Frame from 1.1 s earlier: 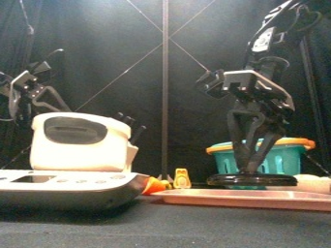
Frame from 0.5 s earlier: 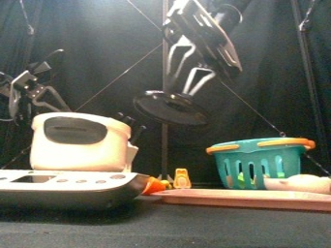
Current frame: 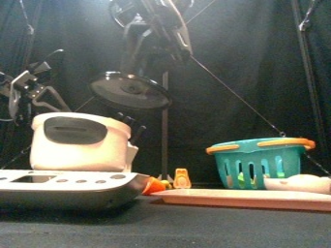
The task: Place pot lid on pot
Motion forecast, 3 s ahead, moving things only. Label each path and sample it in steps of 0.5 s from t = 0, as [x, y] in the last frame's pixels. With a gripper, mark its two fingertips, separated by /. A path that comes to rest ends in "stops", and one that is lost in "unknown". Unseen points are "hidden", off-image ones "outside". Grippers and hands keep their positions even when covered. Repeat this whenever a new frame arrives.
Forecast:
black pot lid: [131, 91] [110, 101] [88, 111] [86, 113] [88, 116] stops
right gripper: [126, 79]/[141, 82] [105, 91]/[119, 93] [84, 104]/[98, 105] [79, 105]/[94, 107] [80, 108]/[95, 110] [78, 108]/[99, 111] [75, 108]/[103, 111]

